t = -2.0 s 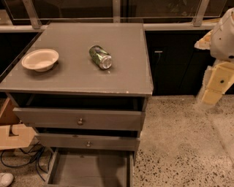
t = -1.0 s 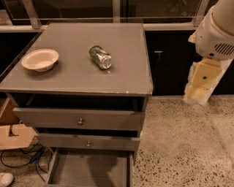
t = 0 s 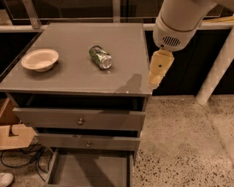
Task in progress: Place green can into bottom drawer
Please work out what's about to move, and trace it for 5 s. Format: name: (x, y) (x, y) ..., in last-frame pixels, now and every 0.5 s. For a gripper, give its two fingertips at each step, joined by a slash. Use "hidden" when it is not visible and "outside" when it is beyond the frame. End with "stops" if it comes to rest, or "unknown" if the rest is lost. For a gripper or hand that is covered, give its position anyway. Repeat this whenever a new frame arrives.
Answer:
robot gripper: (152, 87)/(163, 31) (143, 86)/(155, 30) (120, 79)/(135, 28) (115, 77)/(130, 27) (95, 69)/(113, 25) (89, 69)/(110, 27) (83, 69)/(106, 32) (83, 69)/(107, 35) (82, 70)/(107, 41) (81, 71)/(107, 43) (83, 71)/(105, 46)

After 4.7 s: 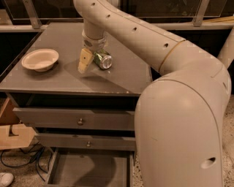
green can: (100, 57) (99, 59) (99, 60) (98, 61) (98, 60) (100, 58) (102, 56) (104, 58) (110, 64) (113, 68) (112, 73)
robot gripper: (81, 72)/(106, 44) (84, 70)/(104, 48) (87, 68)/(103, 51) (89, 67)/(101, 53) (89, 67)/(101, 53) (90, 64)/(103, 50) (92, 61)/(105, 48) (94, 64)/(108, 50) (99, 70)/(114, 55) (101, 74)/(116, 59) (100, 79)/(115, 64)

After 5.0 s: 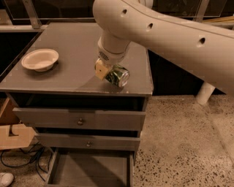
green can: (112, 73) (113, 85) (113, 94) (112, 102) (112, 110) (111, 114) (107, 129) (104, 143) (103, 148) (103, 154) (103, 156)
robot gripper: (100, 79)/(115, 64) (100, 92)/(116, 76) (100, 100)/(116, 85) (99, 107)/(116, 93) (98, 114)/(116, 100) (97, 118)/(115, 105) (93, 132)/(112, 121) (90, 144)/(109, 134) (90, 148)/(109, 140) (90, 153)/(109, 146) (90, 154)/(109, 148)

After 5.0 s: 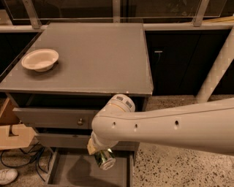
green can: (103, 156) (101, 162) (101, 165) (102, 166) (103, 167) (103, 167) (104, 168) (104, 167) (103, 166) stops
robot gripper: (90, 154)/(109, 148) (89, 160)/(108, 156) (90, 162)/(109, 159) (92, 162)/(110, 160) (94, 162)/(111, 161) (94, 163)/(111, 161) (95, 163)/(111, 162) (95, 163)/(111, 162) (94, 162)/(110, 160) (93, 161)/(109, 159) (92, 163)/(108, 160)

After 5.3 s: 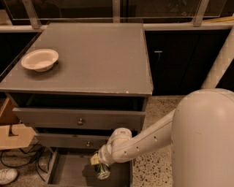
green can: (101, 166) (101, 168) (101, 167) (102, 167) (101, 168) (101, 168) (100, 174) (100, 176) stops
robot gripper: (92, 164)/(108, 161) (92, 166)/(108, 163) (92, 166)/(108, 163) (93, 166)/(109, 163) (93, 167)/(108, 164) (93, 167)/(108, 165) (92, 172)/(107, 170) (92, 175)/(107, 172) (92, 173)/(106, 172) stops

